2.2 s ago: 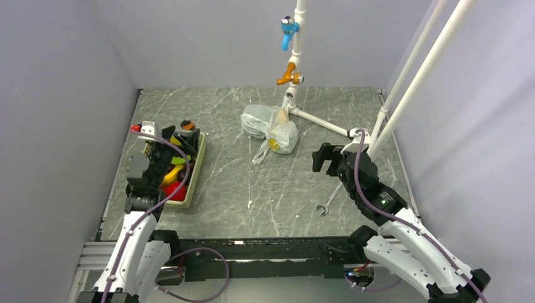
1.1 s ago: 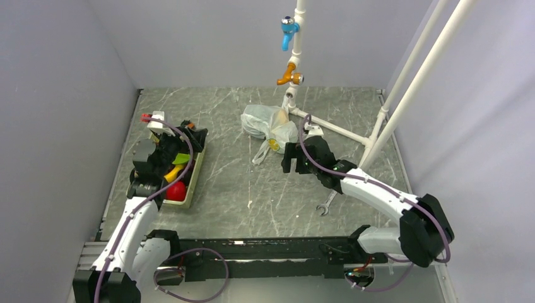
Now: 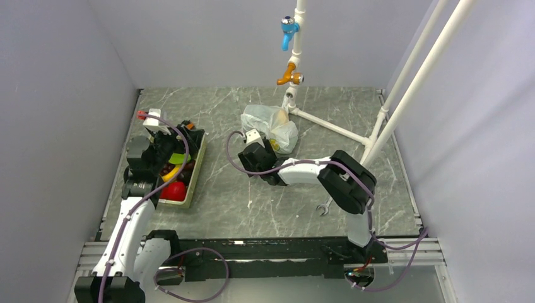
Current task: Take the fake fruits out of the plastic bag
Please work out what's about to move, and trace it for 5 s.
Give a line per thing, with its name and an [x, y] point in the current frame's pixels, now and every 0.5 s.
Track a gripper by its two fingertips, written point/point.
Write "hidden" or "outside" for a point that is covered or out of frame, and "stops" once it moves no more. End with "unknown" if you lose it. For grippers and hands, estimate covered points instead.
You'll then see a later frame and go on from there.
translucent white plastic bag: [270, 129] [269, 129] [265, 134] [262, 155] [273, 174] [285, 168] [285, 169] [284, 170] [284, 171] stops
robot's left gripper: [181, 128]/[203, 130] [182, 129]/[203, 131] [186, 136]/[207, 137] [204, 173]/[217, 175] [224, 180]/[235, 183] [252, 185]/[270, 193] [262, 167]/[283, 175] [268, 144]/[282, 158] [265, 147]/[277, 161] [270, 151]/[278, 160] [270, 152]/[278, 161]
robot's right gripper: [250, 165]/[266, 158] [258, 158]/[260, 157] [261, 149]/[262, 149] [260, 153]/[260, 153] [274, 140]/[274, 140] [286, 141]/[300, 138] [297, 165]/[313, 162] [296, 168]/[311, 164] [289, 168]/[305, 164] [285, 164]/[300, 159] [295, 167]/[300, 166]

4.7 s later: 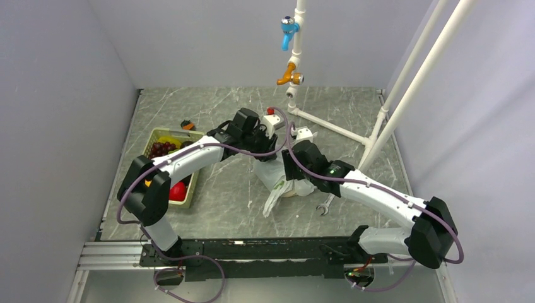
robot's left gripper: [273, 154]/[276, 158] [269, 150]/[280, 162] [274, 156]/[284, 172] [280, 165]/[282, 168] [281, 167]/[281, 167] [279, 164]/[279, 164] [268, 152]/[268, 152] [267, 153]/[267, 153] [268, 154]/[268, 154] [268, 154]/[268, 154] [262, 149]/[262, 149]
robot's right gripper: [286, 168]/[300, 165] [299, 169]/[299, 169] [286, 169]/[287, 168] [288, 172]/[295, 170] [290, 174]/[302, 171] [299, 169]/[299, 169] [312, 168]/[312, 168] [290, 164]/[300, 160] [281, 163]/[288, 159] [290, 164]/[293, 162] [302, 165]/[302, 165]

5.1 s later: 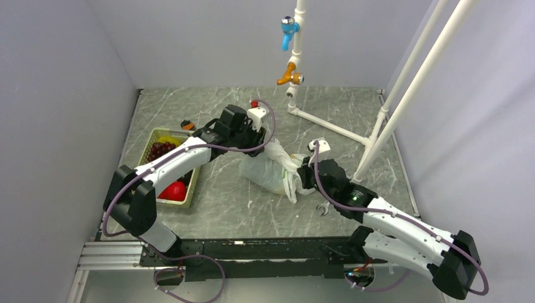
robot's left gripper: [257, 144]/[264, 150] [267, 143]/[278, 160] [269, 154]/[275, 164] [263, 149]/[263, 149] [259, 147]/[259, 147] [260, 148]/[260, 148] [256, 144]/[256, 144] [257, 142]/[257, 142] [250, 139]/[262, 156] [292, 135]/[299, 158] [289, 154]/[291, 178]
robot's right gripper: [298, 169]/[298, 169] [283, 180]/[283, 180] [284, 180]/[284, 180] [294, 176]/[294, 176] [294, 173]/[305, 170] [271, 169]/[286, 160] [308, 158]/[308, 158] [323, 174]/[323, 174] [315, 178]/[316, 178] [311, 183]/[312, 182] [312, 181]/[314, 181]

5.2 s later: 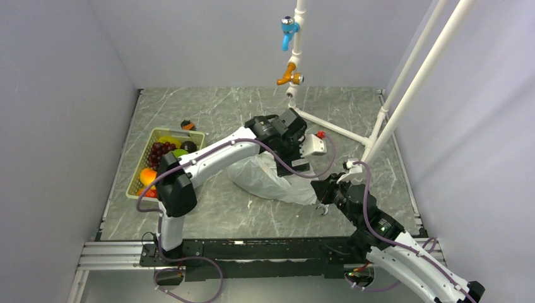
translucent white plastic bag: [273, 176] [273, 177] [269, 174] [260, 167] [262, 172] [262, 169] [260, 164] [260, 162] [260, 162] [264, 164] [264, 165]
robot's left gripper: [288, 151]/[291, 174] [286, 150]/[288, 175] [285, 139]/[285, 139] [263, 122]/[263, 122] [266, 130]/[266, 130] [264, 119]/[264, 119] [257, 110]/[257, 110] [256, 98]/[256, 98] [259, 98]/[259, 98] [257, 101]/[257, 101] [255, 105]/[255, 105]
robot's right gripper: [312, 182]/[314, 181] [311, 182]/[313, 182] [313, 182]/[313, 182] [296, 187]/[299, 186] [276, 220]/[284, 209] [280, 184]/[298, 179] [293, 189]/[296, 188] [277, 196]/[279, 194] [278, 199]/[287, 182] [277, 145]/[300, 134] [265, 146]/[280, 139]

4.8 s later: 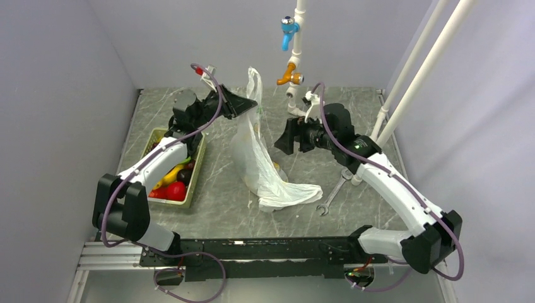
translucent white plastic bag: [264, 164] [263, 165] [263, 166] [264, 166] [266, 165] [267, 163] [269, 155] [271, 137] [272, 134] [273, 151] [271, 156]
round green fake fruit: hidden hidden hidden hidden hidden hidden [254, 153] hidden hidden [269, 165] [269, 168]
robot's left gripper: [256, 103]/[256, 103] [255, 106]/[255, 106] [255, 107]/[255, 107] [233, 116]/[246, 117] [245, 167]/[261, 163] [252, 161]/[264, 154] [237, 151]/[237, 151] [223, 122]/[223, 122] [225, 152]/[225, 152] [242, 176]/[248, 176] [236, 141]/[256, 151]
robot's right gripper: [274, 144]/[292, 139] [262, 145]/[276, 138] [251, 159]/[261, 152] [265, 152]/[265, 152] [265, 150]/[265, 150] [269, 147]/[269, 147] [289, 132]/[289, 132] [307, 87]/[307, 87] [304, 99]/[304, 99] [273, 135]/[297, 127] [290, 151]/[314, 149]

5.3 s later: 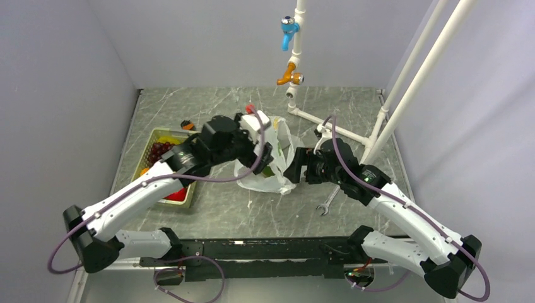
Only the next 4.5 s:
translucent white plastic bag: [269, 158] [269, 168] [267, 173] [263, 173] [260, 173] [262, 175] stops
robot's left gripper: [255, 138]/[273, 158] [272, 156]/[281, 181] [247, 170]/[269, 183] [231, 175]/[255, 183] [214, 165]/[222, 166] [229, 181]/[229, 181] [243, 175]/[243, 175] [242, 170]/[242, 170] [242, 172]/[242, 172] [218, 163]/[234, 167]
robot's right gripper: [285, 173]/[303, 173] [291, 198]/[293, 198] [287, 217]/[287, 217] [284, 207]/[284, 207] [285, 207]/[285, 207] [294, 222]/[294, 222] [284, 208]/[308, 199] [281, 185]/[298, 177] [297, 179]/[297, 179] [293, 185]/[293, 185]

